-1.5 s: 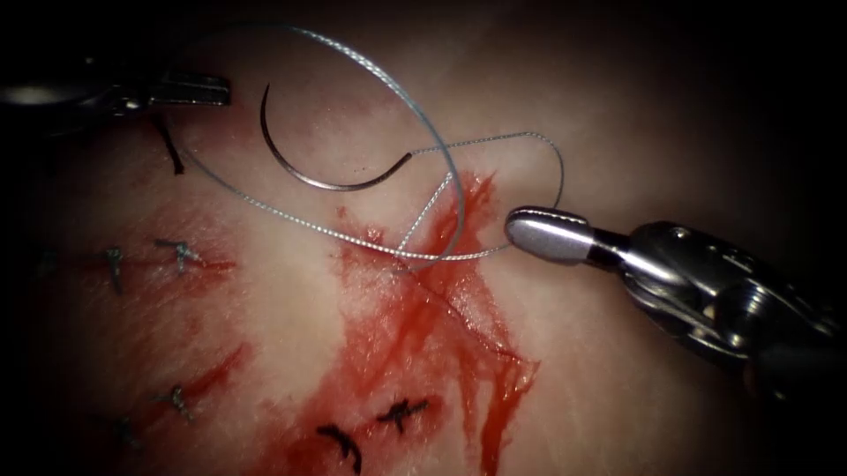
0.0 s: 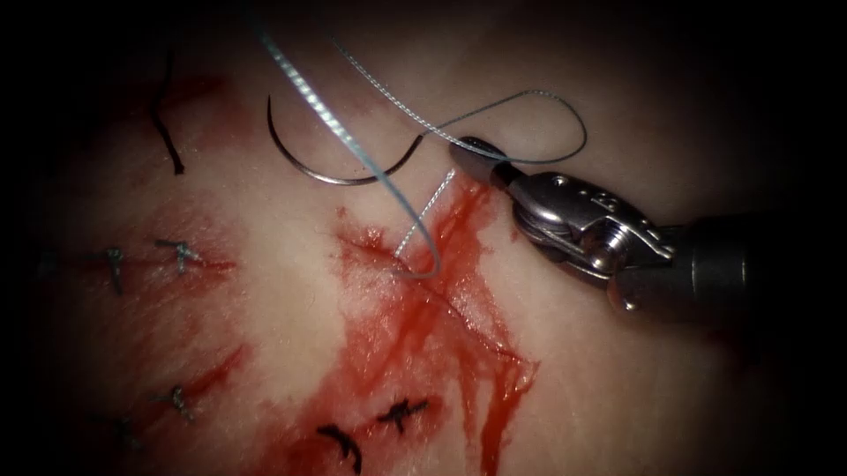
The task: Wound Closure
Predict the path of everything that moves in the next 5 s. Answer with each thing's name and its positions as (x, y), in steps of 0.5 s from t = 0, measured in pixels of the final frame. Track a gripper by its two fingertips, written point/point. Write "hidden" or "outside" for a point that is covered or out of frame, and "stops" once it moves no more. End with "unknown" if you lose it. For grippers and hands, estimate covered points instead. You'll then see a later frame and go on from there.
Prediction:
curved suture needle: (330, 157) (354, 152) (379, 147) (396, 144) (395, 144) (395, 149) (406, 147) (418, 141) (430, 136) stops
light blue suture thread: (418, 138) (442, 146) (465, 154) (484, 160) (498, 160) (508, 154) (510, 157) (510, 164) (511, 171) (515, 175) (519, 178)
left gripper: outside outside outside (350, 94)/(347, 109) (373, 122)/(373, 136) (371, 143)/(371, 155) (379, 137)/(378, 150) (391, 126)/(388, 139) (404, 114)/(398, 128) (401, 129)/(397, 143) (398, 144)/(396, 159)
right gripper: (450, 149)/(457, 141) (464, 213)/(469, 205) (477, 278)/(482, 269) (474, 249)/(479, 240) (414, 227)/(419, 216) (377, 147)/(384, 134) (386, 136)/(393, 124) (405, 149)/(412, 140) (423, 163)/(430, 155) (376, 182)/(381, 172) (328, 201)/(332, 189)

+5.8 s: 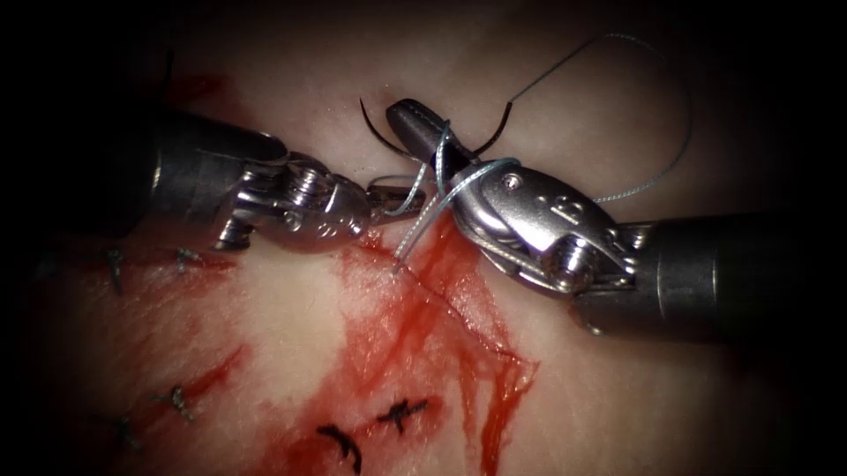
light blue suture thread: (517, 168) (519, 170) (522, 175) (524, 177) (524, 175) (523, 173) (518, 170) (500, 161) (482, 152) (469, 144) (458, 135)
left gripper: (423, 194)/(421, 208) (415, 186)/(411, 198) (428, 172)/(423, 186) (440, 164)/(435, 178) (435, 159)/(430, 173) (430, 154)/(425, 169) (419, 138)/(414, 152) (391, 91)/(387, 104) (364, 45)/(361, 55) (354, 20)/(352, 29) (347, 0)/(345, 8)
right gripper: (388, 111)/(398, 102) (430, 157)/(438, 148) (434, 197)/(442, 187) (424, 219)/(433, 209) (418, 212)/(430, 202) (411, 206)/(427, 196) (406, 203)/(424, 193) (407, 209)/(419, 199) (408, 215)/(415, 205) (398, 238)/(405, 228) (388, 263)/(395, 252)

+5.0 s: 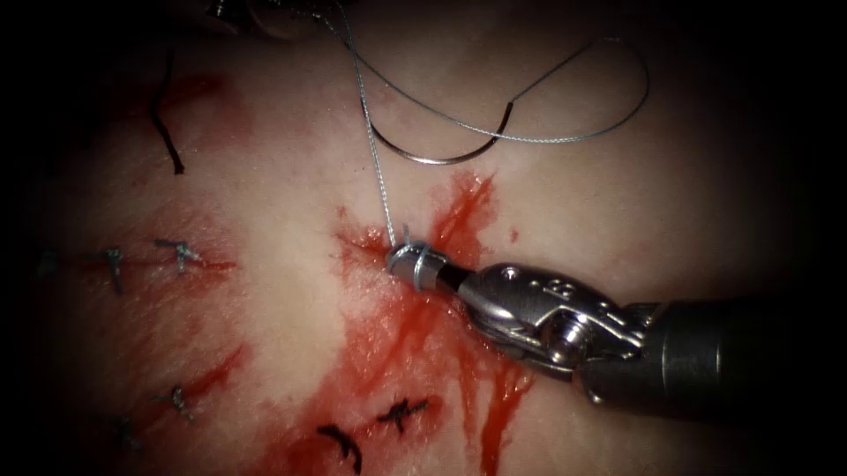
light blue suture thread: (458, 136) (462, 124) (462, 124) (463, 125) (466, 128) (475, 129) (480, 128) (484, 126) (486, 126) (483, 130) (506, 157)
right gripper: (388, 262)/(394, 251) (393, 275)/(398, 264) (386, 304)/(390, 292) (379, 325)/(382, 311) (424, 244)/(426, 229) (345, 331)/(348, 318) (322, 360)/(325, 346) (322, 362)/(325, 348) (320, 368)/(323, 354) (316, 379)/(320, 365) (331, 435)/(339, 353)

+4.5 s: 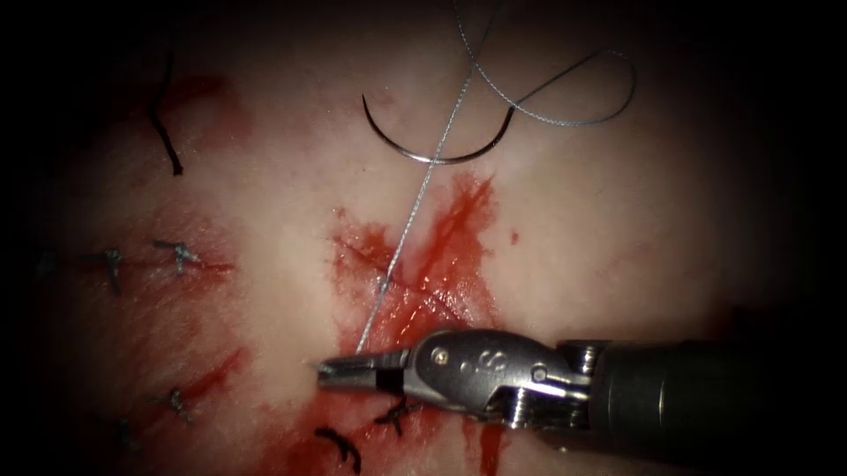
light blue suture thread: (483, 130) (506, 157) (506, 169) (506, 180) (506, 192) (499, 206) (494, 216) (495, 216) (486, 218) (476, 221) (467, 223)
left gripper: outside outside outside outside (395, 141)/(398, 153) (417, 123)/(418, 136) (436, 136)/(437, 150) (438, 140)/(441, 155) (402, 180)/(404, 195) (367, 220)/(367, 235) (331, 260)/(330, 275)
right gripper: (316, 379)/(320, 365) (331, 435)/(339, 353) (347, 324)/(355, 267) (363, 212)/(371, 180) (374, 148)/(381, 136) (363, 271)/(367, 258) (373, 319)/(377, 310) (401, 336)/(398, 325) (408, 311)/(406, 301) (416, 286)/(414, 276) (423, 262)/(422, 251)

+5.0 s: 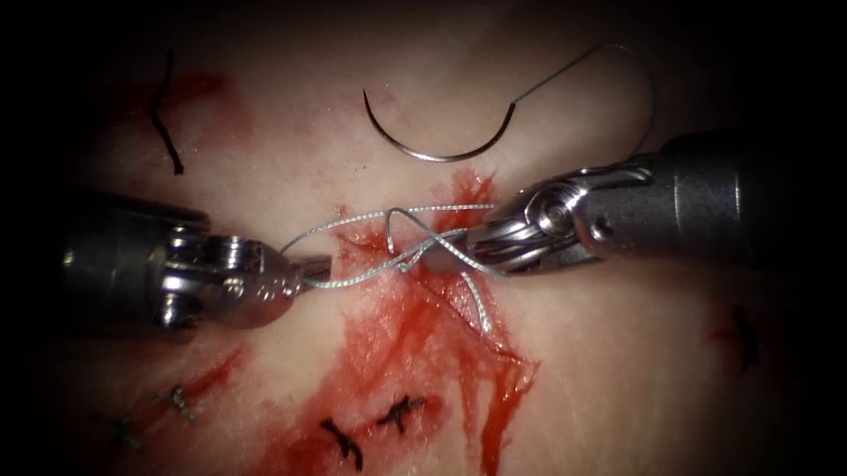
curved suture needle: (435, 139) (437, 140) (439, 141) (433, 126) (414, 88) (397, 53) (402, 37) (401, 37) (401, 37) (402, 37) (491, 41)
light blue suture thread: (467, 223) (433, 251) (398, 278) (368, 290) (346, 278) (319, 270) (296, 273) (296, 279) (293, 278) (295, 275) (307, 243)
left gripper: (331, 260)/(330, 275) (261, 304)/(258, 317) (190, 347)/(186, 358) (139, 388)/(134, 399) (116, 427)/(111, 437) (110, 436)/(105, 448) outside outside outside outside outside
right gripper: (423, 262)/(422, 251) (414, 265)/(413, 254) (405, 268)/(404, 257) (407, 254)/(406, 244) (427, 216)/(425, 205) (428, 193)/(427, 183) (402, 202)/(402, 191) (410, 203)/(410, 193) (423, 196)/(424, 186) (427, 195)/(430, 185) (450, 183)/(465, 153)

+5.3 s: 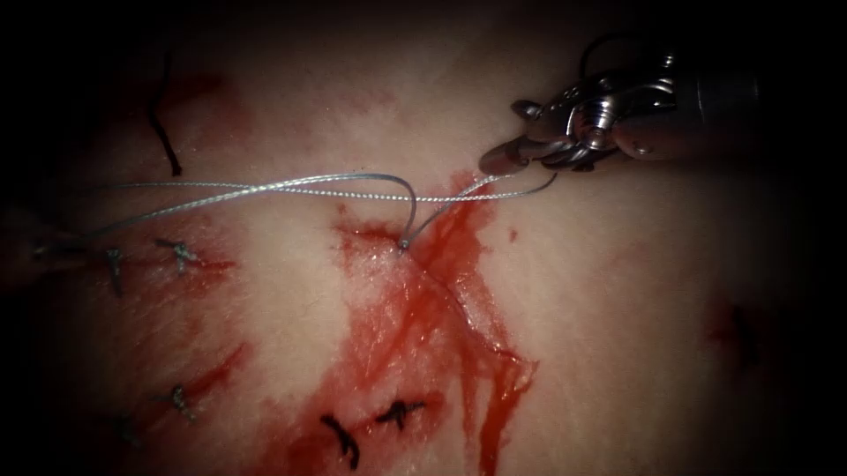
curved suture needle: (623, 48) (626, 48) (626, 53) (626, 59) (627, 63) (630, 64) stops
light blue suture thread: (323, 197) (371, 164) (385, 175) (400, 186) (412, 198) (420, 209) (427, 220) (428, 221) (426, 219) (425, 217) (402, 190)
left gripper: (86, 237)/(89, 247) (229, 40)/(230, 56) (278, 117)/(280, 131) (327, 194)/(329, 207) (363, 229)/(365, 241) (379, 199)/(382, 211) (395, 169)/(399, 182) (395, 146)/(400, 161) (390, 125)/(396, 143) (386, 103)/(392, 124) (278, 103)/(283, 121)
right gripper: (479, 167)/(512, 106) (483, 140)/(528, 71) (450, 129)/(482, 82) (418, 118)/(436, 93) (409, 120)/(419, 109) (435, 142)/(445, 132) (461, 165)/(470, 155) (468, 187)/(476, 177) (471, 209)/(477, 197) (473, 231)/(479, 218) (425, 332)/(433, 303)

